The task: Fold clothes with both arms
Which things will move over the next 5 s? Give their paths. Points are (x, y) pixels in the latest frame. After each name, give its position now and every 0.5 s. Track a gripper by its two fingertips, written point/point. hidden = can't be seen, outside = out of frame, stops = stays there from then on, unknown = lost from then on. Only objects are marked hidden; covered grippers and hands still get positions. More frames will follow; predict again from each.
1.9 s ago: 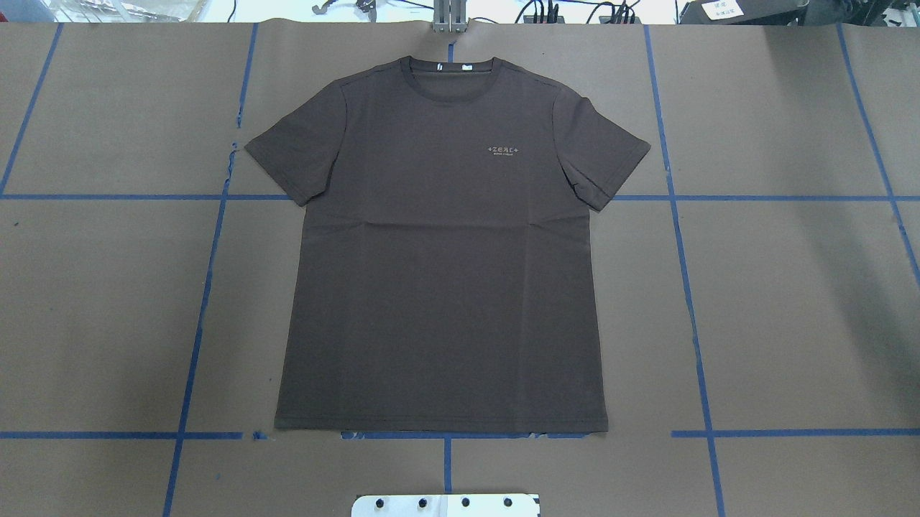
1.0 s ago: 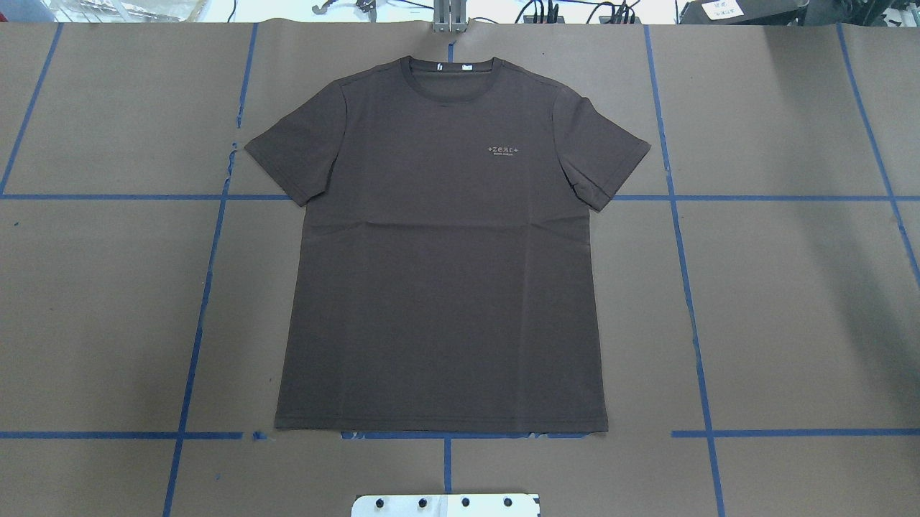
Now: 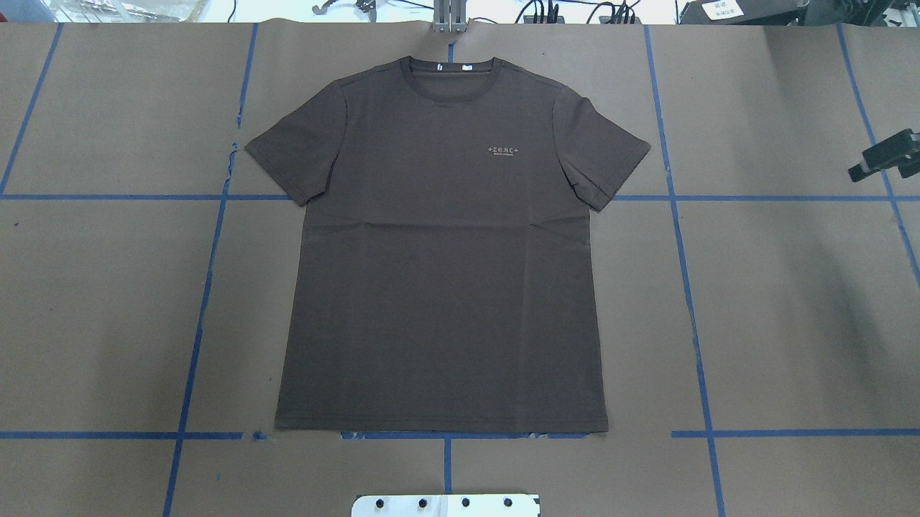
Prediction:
robot's left gripper: outside outside outside outside outside outside outside outside outside (4, 150)/(48, 156) (144, 128)/(194, 127)
robot's right gripper: (853, 176)/(899, 172) (705, 137)/(752, 148) (634, 130)/(673, 144) (626, 139)/(660, 151) (630, 143)/(659, 153) (641, 149)/(646, 151) (606, 136)/(607, 137) (531, 134)/(532, 135) (501, 120)/(517, 126) (502, 117)/(549, 138) (588, 135)/(635, 161)

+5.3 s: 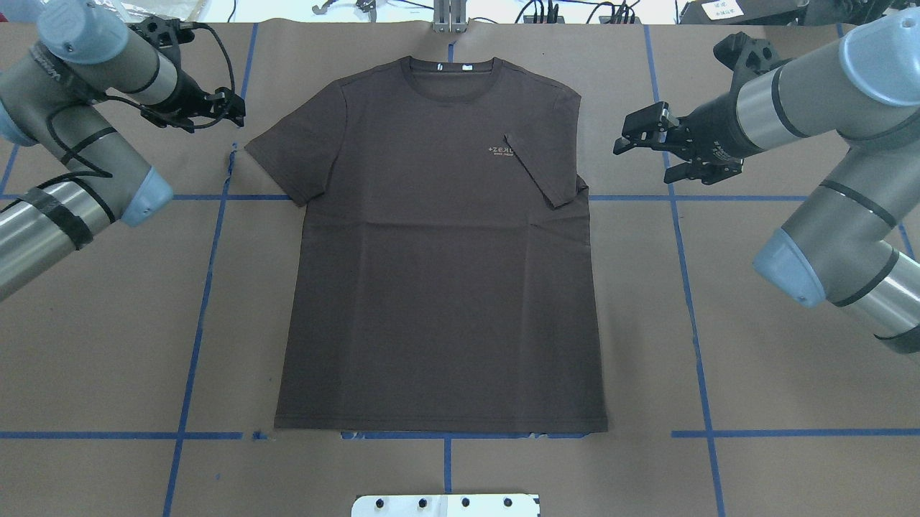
robot's left gripper: (195, 130)/(240, 125) (236, 149)/(276, 143) (242, 154)/(273, 149) (251, 152)/(265, 150) (286, 135)/(287, 135) (346, 141)/(347, 140) (368, 134)/(384, 128) (373, 177)/(406, 164) (368, 192)/(401, 179) (364, 195)/(397, 182) (362, 196)/(395, 184)
robot's right gripper: (615, 149)/(661, 176) (623, 154)/(669, 180) (623, 153)/(669, 179) (626, 153)/(672, 179) (630, 157)/(676, 183) (632, 162)/(677, 188) (619, 176)/(665, 201) (586, 288)/(634, 315) (585, 368)/(629, 398) (585, 393)/(625, 422) (586, 406)/(620, 430)

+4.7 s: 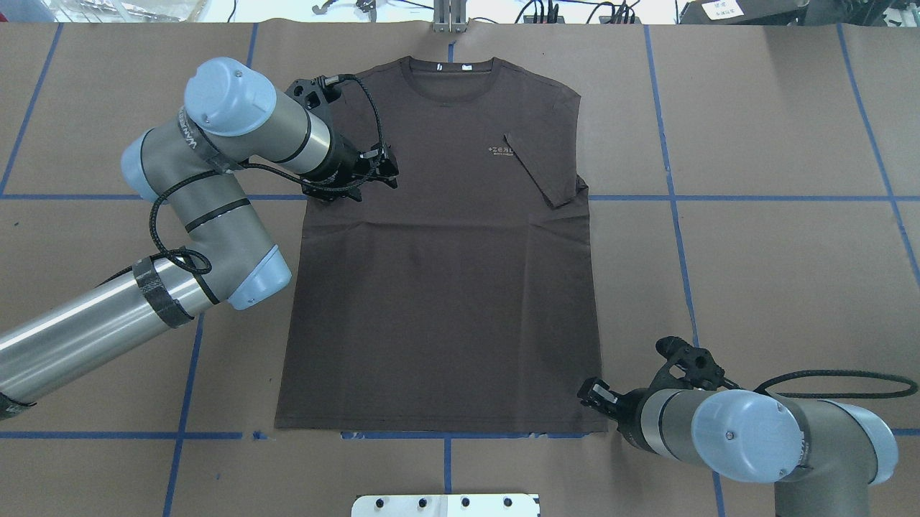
robot's left gripper: (362, 196)/(395, 184) (361, 197)/(393, 185) (360, 198)/(392, 186) (350, 202)/(383, 190) (312, 263)/(348, 249) (288, 373)/(325, 358) (277, 423)/(313, 409) (271, 431)/(304, 418) (275, 430)/(299, 421) stops
robot's right gripper: (586, 399)/(621, 424) (587, 413)/(621, 436) (593, 420)/(614, 434) (598, 425)/(599, 425) (593, 415)/(594, 415) stops

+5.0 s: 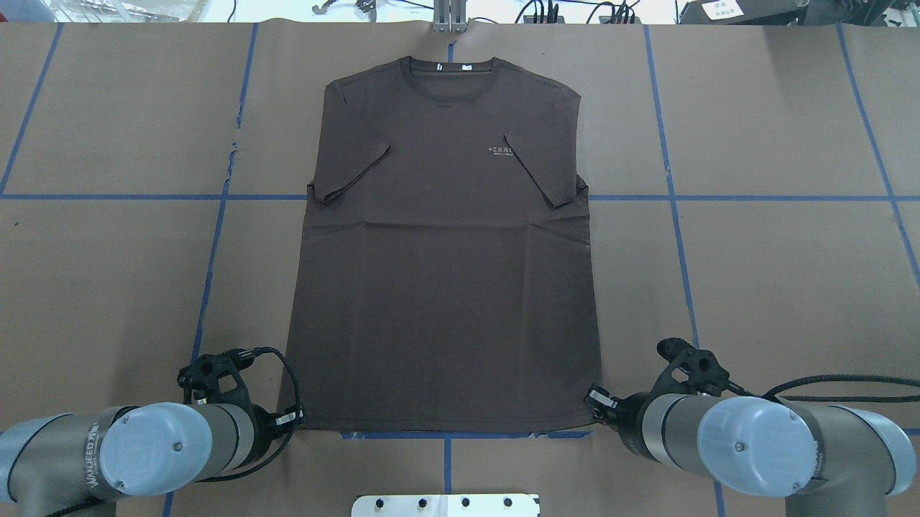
dark brown T-shirt: (446, 253) (446, 264) (447, 276) (447, 281) (445, 248) (444, 215) (441, 188) stops
robot's left gripper: (273, 431)/(294, 423) (286, 426)/(286, 426) (284, 435)/(284, 435) (281, 461)/(281, 461) (324, 314)/(324, 314) (315, 185)/(315, 185) (290, 120)/(290, 120) (298, 107)/(299, 106) (300, 98)/(306, 97) (268, 91)/(290, 85) (261, 85)/(284, 79)
robot's right gripper: (600, 415)/(601, 415) (599, 415)/(600, 416) (605, 424)/(606, 425) (619, 425)/(620, 426) (584, 302)/(585, 303) (573, 198)/(574, 199) (580, 141)/(581, 142) (576, 127)/(576, 128) (571, 122)/(576, 125) (552, 126)/(582, 146) (568, 203)/(602, 227)

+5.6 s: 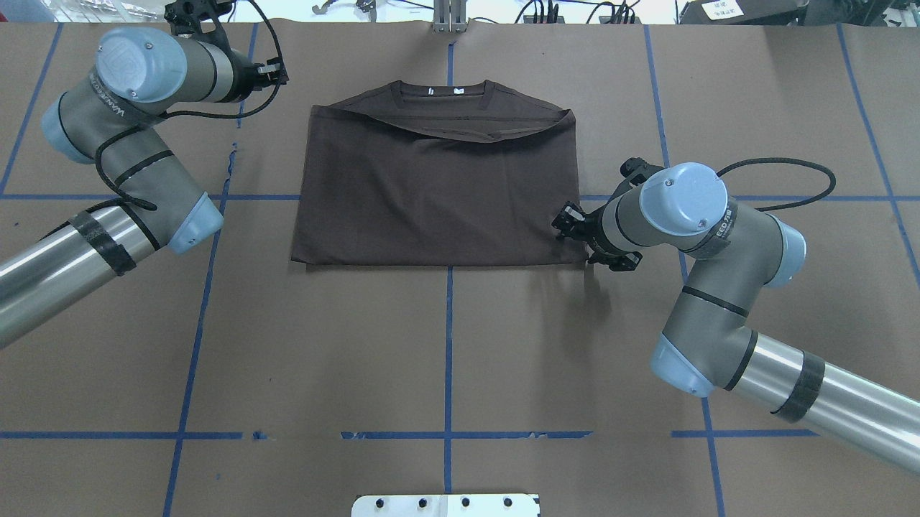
dark brown T-shirt: (440, 181) (440, 181) (466, 225) (507, 321) (513, 336) stops
robot's left gripper: (261, 85)/(284, 80) (262, 84)/(285, 79) (270, 78)/(292, 72) (279, 109)/(302, 102) (289, 194)/(313, 178) (320, 279)/(347, 264) (326, 301)/(356, 287) (324, 307)/(352, 293) (333, 296)/(340, 292) (326, 254)/(326, 254) (327, 124)/(327, 124)
robot's right gripper: (560, 235)/(592, 259) (573, 250)/(574, 252) (593, 316)/(594, 317) (594, 461)/(596, 462) (595, 356)/(639, 389) (637, 255)/(681, 301) (642, 248)/(685, 295) (638, 248)/(682, 294) (630, 243)/(673, 289) (607, 227)/(649, 272) (597, 220)/(639, 264)

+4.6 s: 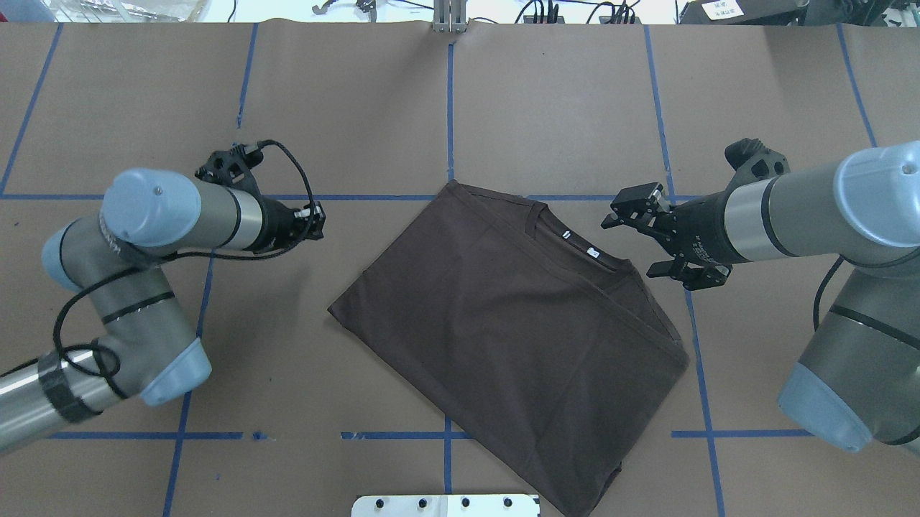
dark brown T-shirt: (513, 336) (513, 336) (513, 336) (513, 336) (513, 336) (514, 336) (515, 336) (495, 317) (460, 279) (441, 243) (438, 237)
robot's left gripper: (321, 232)/(322, 231) (330, 115)/(330, 115) (319, 177)/(328, 171) (318, 277)/(343, 263) (328, 310)/(353, 297) (327, 311)/(350, 300) (339, 305)/(340, 304) (327, 276)/(328, 276) (340, 150)/(341, 150) (368, 86)/(370, 85) (337, 114)/(357, 105)
robot's right gripper: (606, 225)/(647, 269) (595, 220)/(637, 263) (592, 218)/(634, 261) (591, 219)/(633, 263) (590, 223)/(632, 266) (590, 223)/(632, 266) (589, 226)/(631, 268) (588, 228)/(630, 271) (583, 229)/(625, 271) (541, 233)/(584, 272) (495, 284)/(538, 319)

